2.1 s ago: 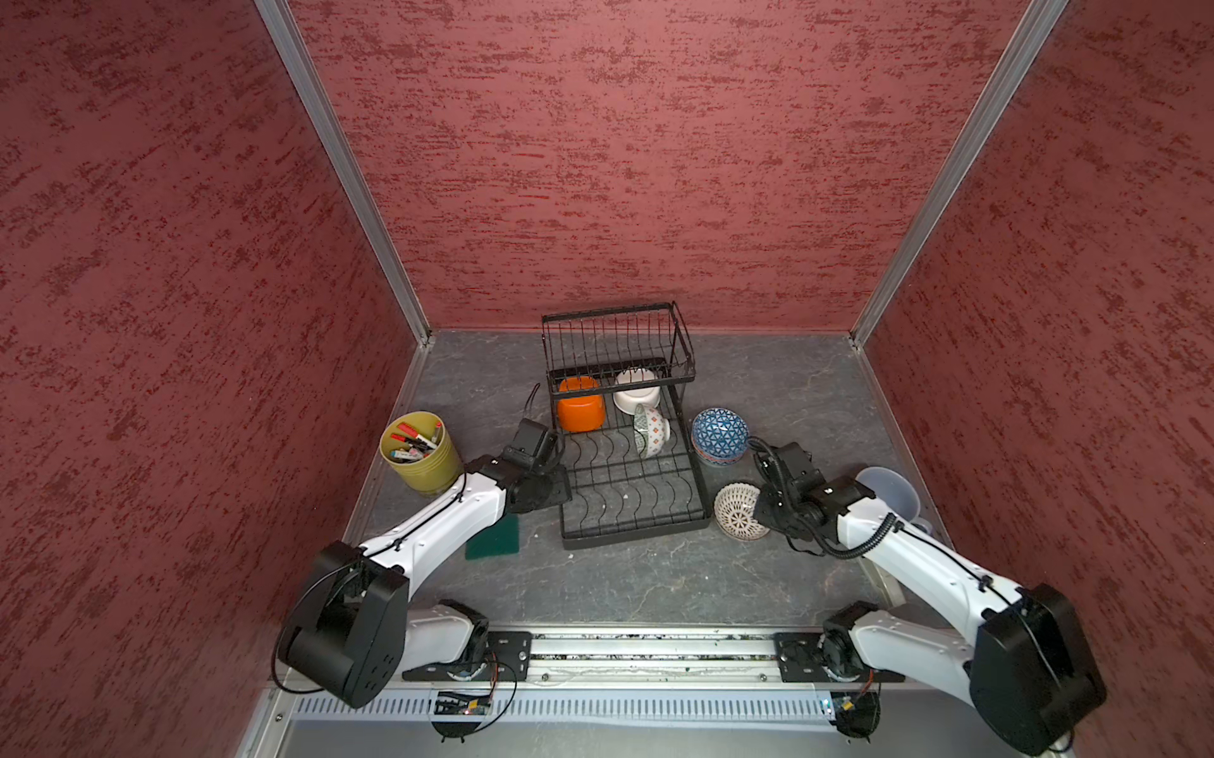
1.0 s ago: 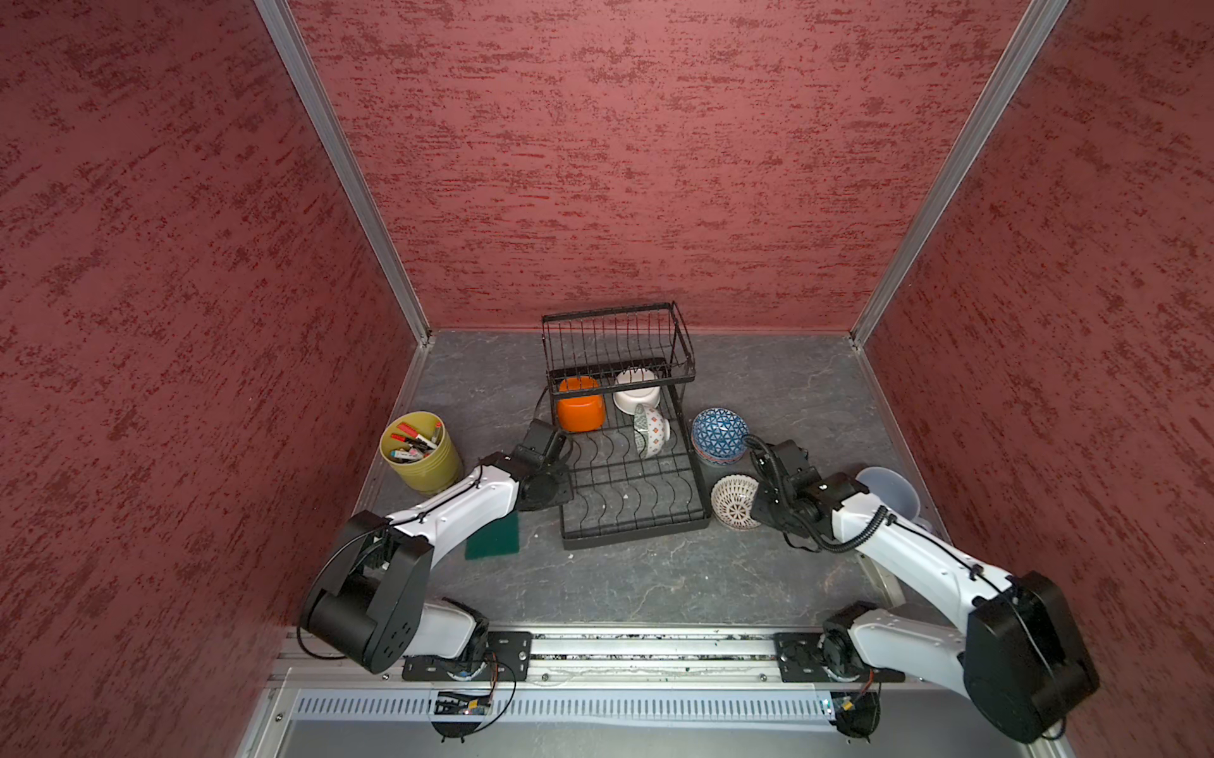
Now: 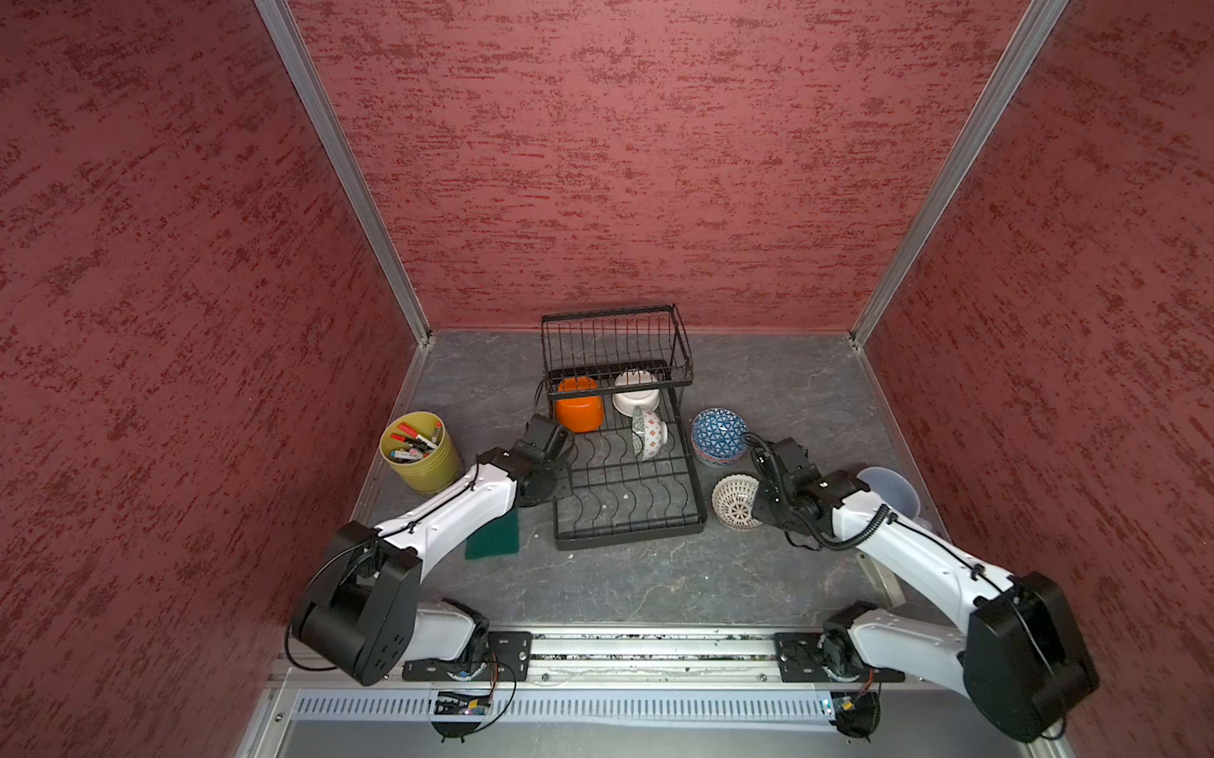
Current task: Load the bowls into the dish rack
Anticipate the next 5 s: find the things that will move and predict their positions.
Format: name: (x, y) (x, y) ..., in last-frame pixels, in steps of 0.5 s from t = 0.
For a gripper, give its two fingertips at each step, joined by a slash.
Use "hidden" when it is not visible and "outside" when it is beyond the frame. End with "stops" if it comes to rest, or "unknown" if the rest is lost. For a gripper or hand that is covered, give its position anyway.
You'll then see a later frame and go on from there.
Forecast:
white patterned bowl: (738, 500) (740, 500) (746, 500) (738, 488) (720, 475) (693, 469) (659, 471) hidden hidden hidden hidden
robot's left gripper: (552, 488)/(559, 486) (553, 488)/(555, 488) (555, 489)/(556, 489) (558, 488)/(559, 488) (563, 493)/(564, 493) (568, 492)/(569, 492) (570, 492)/(570, 492) (569, 493)/(571, 492) (570, 493)/(571, 493) (569, 497)/(573, 495) (567, 505)/(590, 496)
robot's right gripper: (766, 510)/(768, 511) (767, 510)/(769, 510) (775, 508)/(776, 509) (770, 492)/(772, 493) (755, 473)/(757, 473) (726, 461)/(728, 460) (689, 455)/(691, 455) (667, 448)/(669, 447) (649, 439)/(651, 438) stops

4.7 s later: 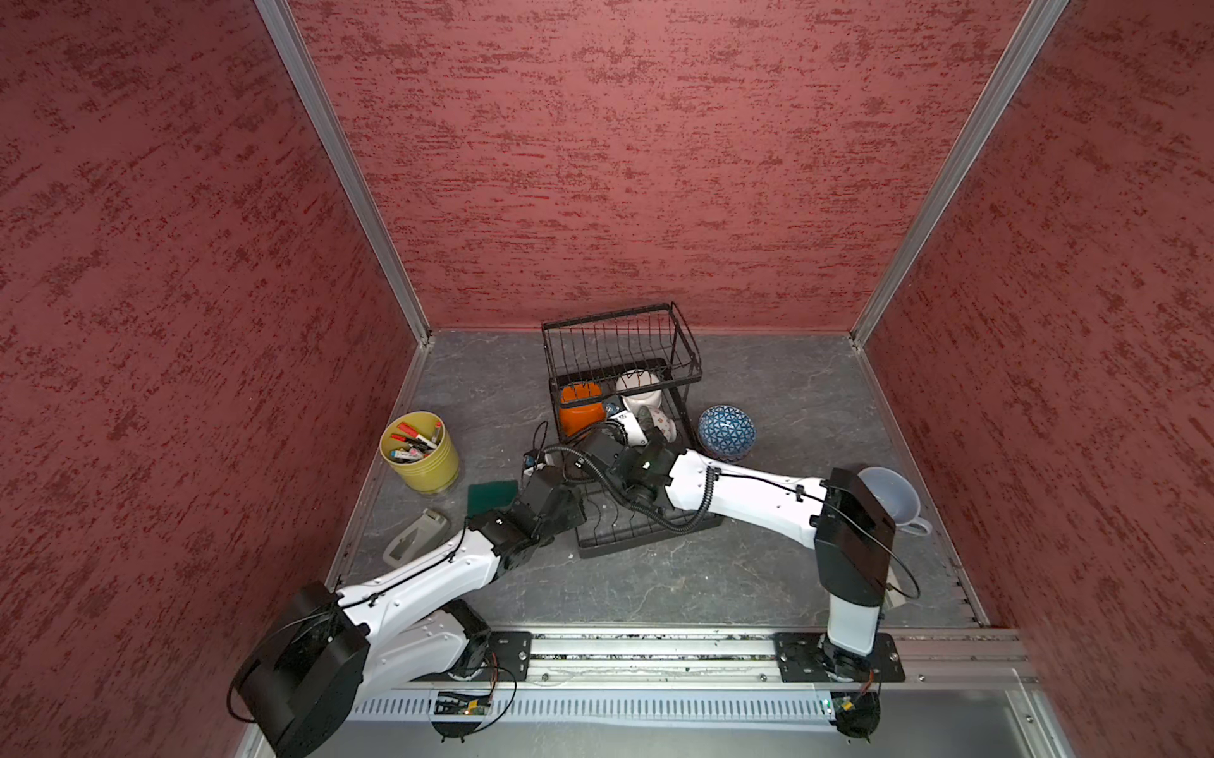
robot's left gripper: (570, 503)/(581, 499) (561, 504)/(593, 491) (549, 502)/(582, 487) (539, 506)/(572, 489) stops

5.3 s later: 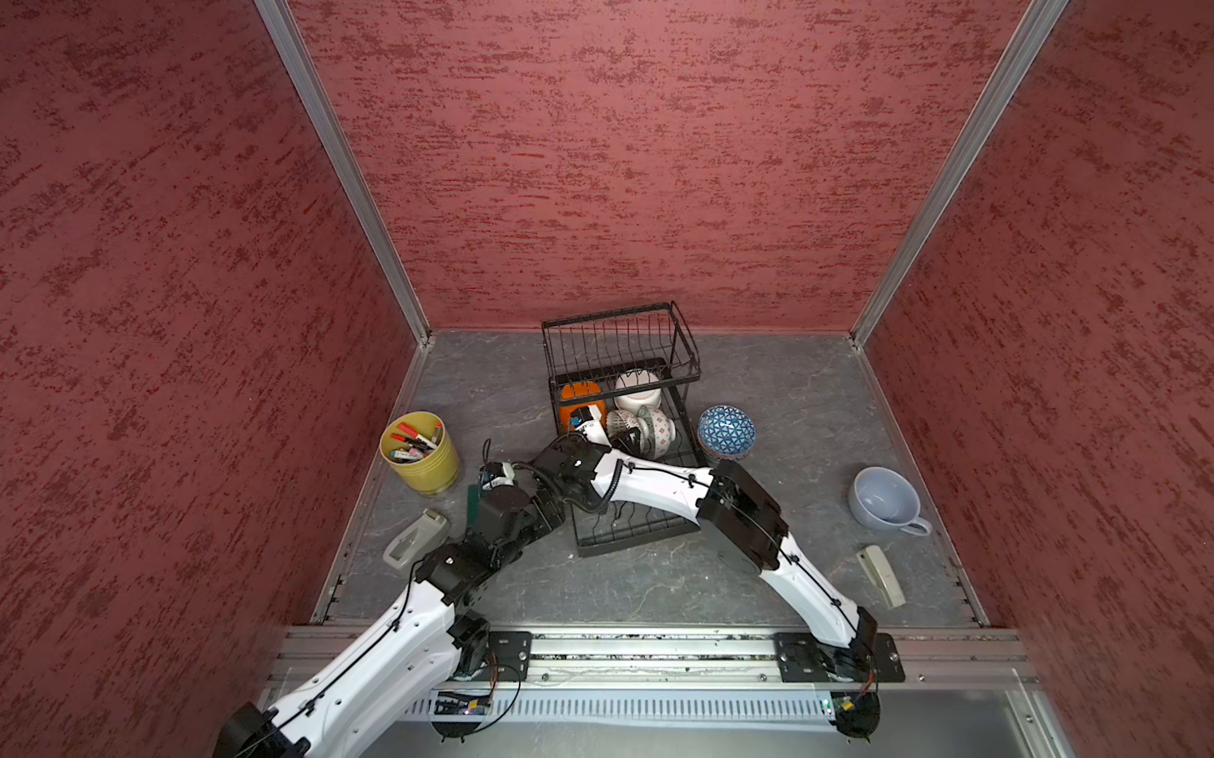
robot's left gripper: (531, 512)/(562, 495) (531, 511)/(562, 494) (531, 511)/(562, 495) (532, 511)/(562, 494) (529, 510)/(560, 494) (530, 497)/(563, 481) (539, 494)/(578, 476) (549, 486)/(589, 468) (558, 478)/(598, 461) stops
robot's right gripper: (632, 433)/(637, 430) (630, 437)/(637, 433) (623, 441)/(637, 432) (616, 446)/(637, 433) (614, 447)/(641, 432) (615, 447)/(647, 433) (617, 474)/(649, 459) (673, 443)/(706, 439) (729, 419)/(752, 419) (743, 420)/(759, 420) (743, 425)/(754, 425)

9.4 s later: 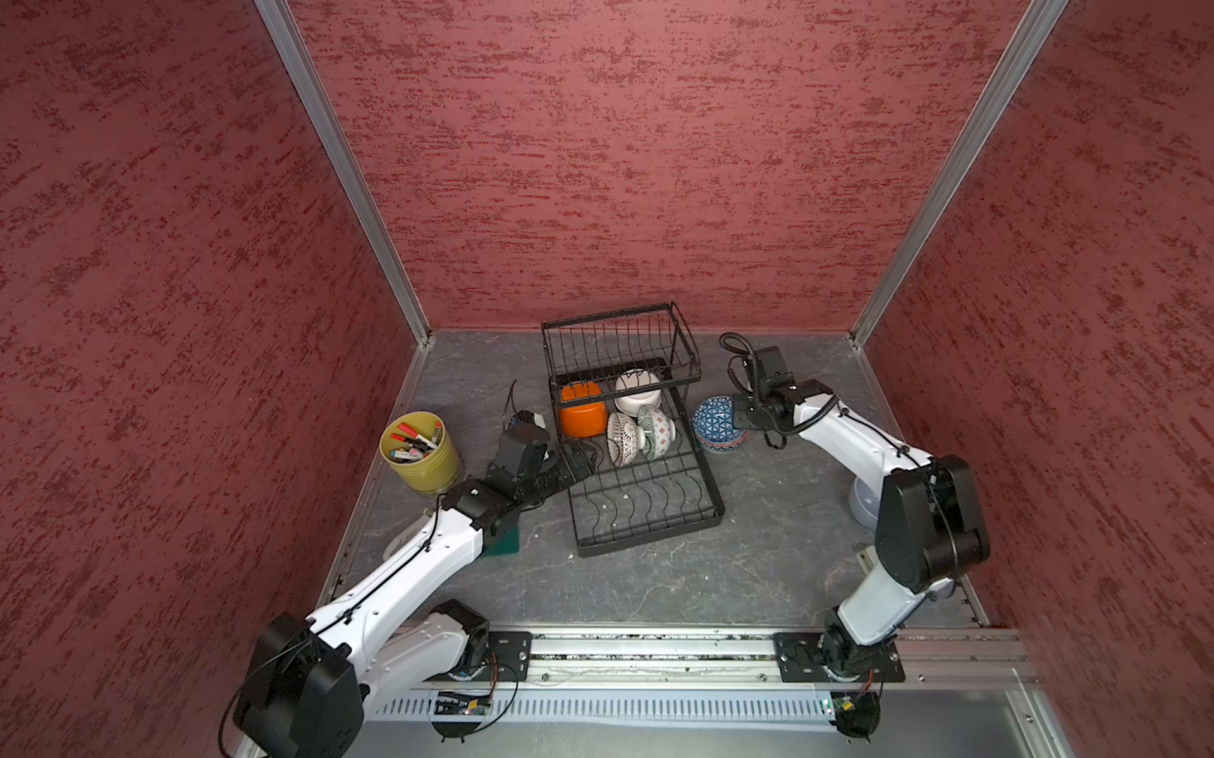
blue patterned bowl: (719, 419) (719, 419) (719, 419) (718, 419) (717, 418) (718, 412) (719, 406) (715, 416) (709, 436) (697, 449) (687, 458)
robot's left gripper: (558, 472)/(595, 452) (561, 472)/(599, 453) (585, 463)/(625, 451) (586, 463)/(626, 452) (586, 463)/(627, 452) (587, 463)/(627, 452) (588, 465)/(628, 453) (603, 458)/(644, 448) (641, 457)/(683, 453) (647, 458)/(678, 458) (651, 463)/(663, 463)
robot's right gripper: (746, 415)/(747, 415) (745, 413)/(746, 413) (744, 414)/(746, 414) (741, 415)/(749, 415) (742, 417)/(749, 417) (744, 413)/(746, 413) (746, 405)/(748, 405) (755, 402)/(757, 402) (742, 432)/(744, 432) (718, 444)/(720, 443) (708, 450)/(710, 450)

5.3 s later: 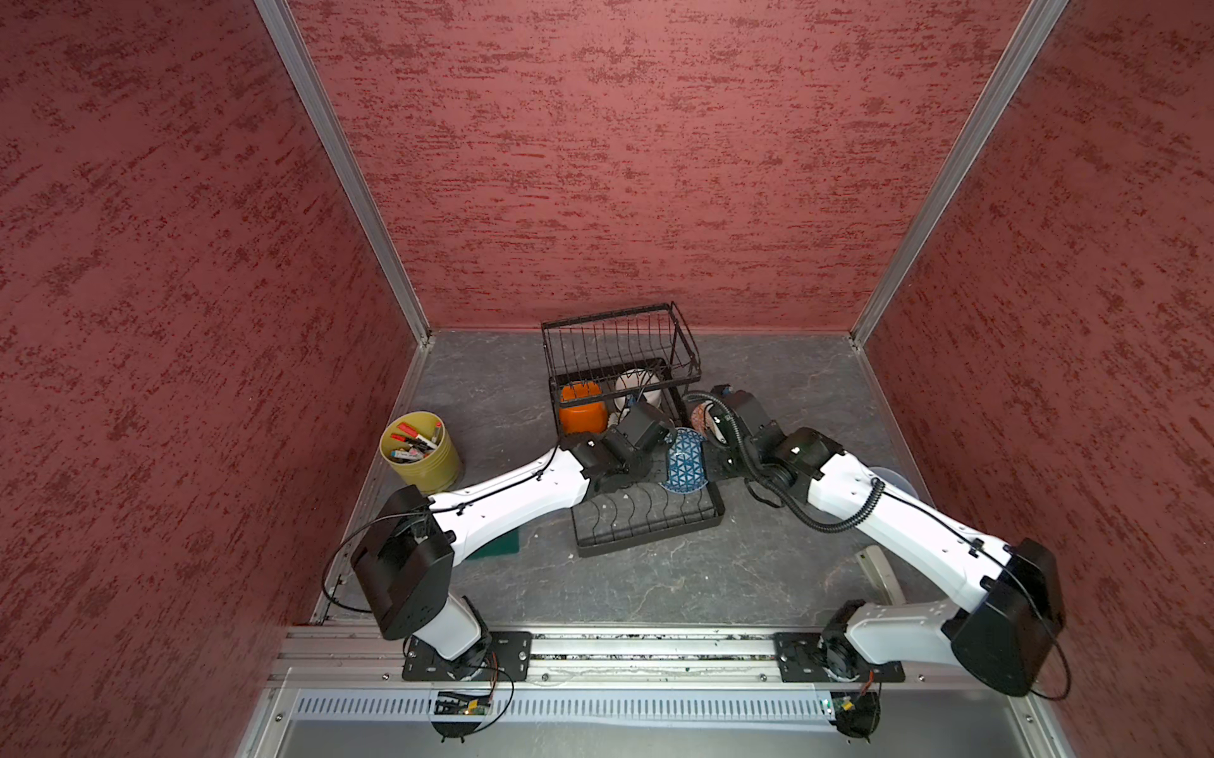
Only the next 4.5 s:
robot's left gripper: (655, 460)/(656, 460) (653, 463)/(655, 463) (649, 462)/(651, 462) (647, 463)/(649, 463) (636, 462)/(654, 461) (601, 462)/(642, 457) (572, 463)/(617, 453) (556, 464)/(601, 451) (550, 469)/(594, 456) (544, 474)/(588, 460)

